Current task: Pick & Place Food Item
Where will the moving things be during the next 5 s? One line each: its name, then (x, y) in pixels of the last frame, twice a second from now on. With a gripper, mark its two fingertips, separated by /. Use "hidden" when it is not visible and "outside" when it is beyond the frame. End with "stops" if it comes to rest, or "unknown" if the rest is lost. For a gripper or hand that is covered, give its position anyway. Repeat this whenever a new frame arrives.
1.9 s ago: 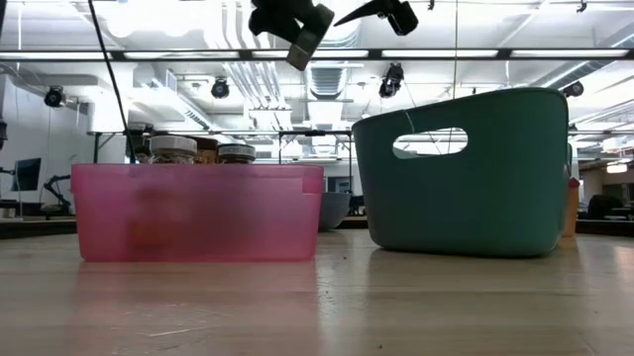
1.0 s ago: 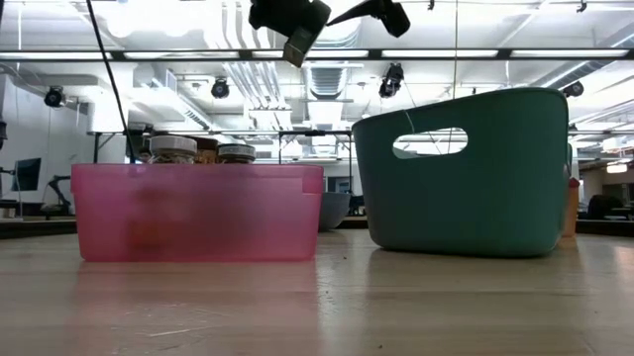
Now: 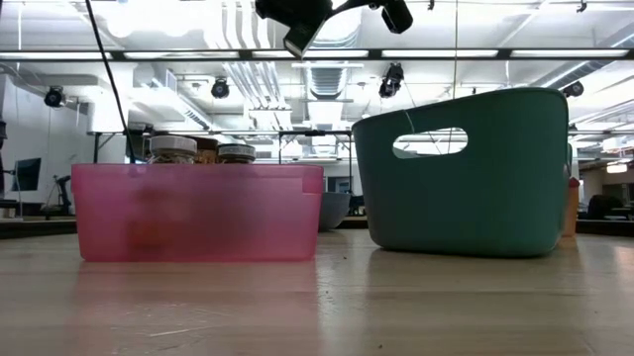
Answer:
robot's left gripper: (311, 26)/(316, 16) (303, 24)/(304, 7) outside outside outside outside outside outside outside outside outside
robot's right gripper: (316, 3)/(325, 17) outside/(322, 7) outside outside outside outside outside outside outside outside outside

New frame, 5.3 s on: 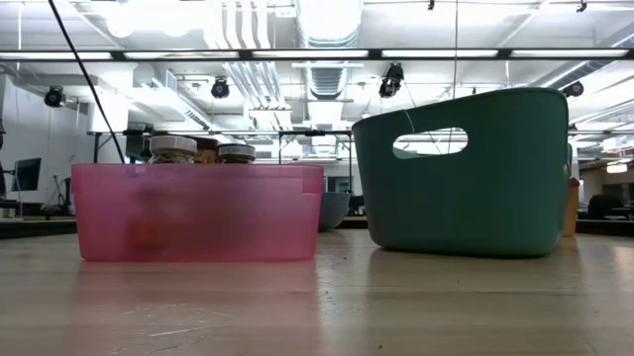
dark spice tin with red lid: hidden hidden hidden (236, 43) (229, 105) (222, 166) (218, 204) (218, 206) stops
robot's left gripper: outside outside outside (237, 33)/(229, 18) (240, 92)/(228, 80) (234, 157)/(223, 152) (228, 185)/(219, 183) (230, 188)/(214, 184) (240, 115)/(210, 83) outside outside

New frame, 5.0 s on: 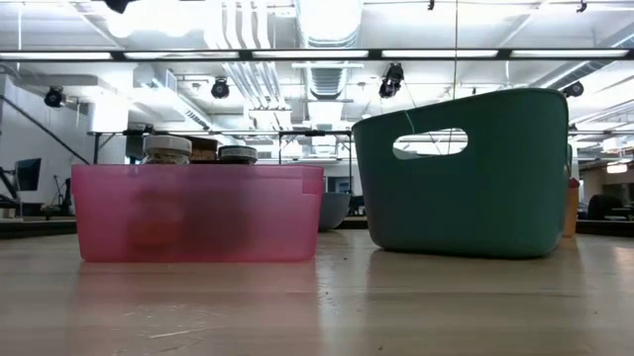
robot's left gripper: outside (149, 39)/outside (137, 67)/(121, 27) (154, 82)/(129, 40) (158, 94)/(127, 55) (157, 101)/(120, 68) stops
robot's right gripper: outside outside outside outside outside/(519, 4) outside/(528, 35) outside/(528, 58) stops

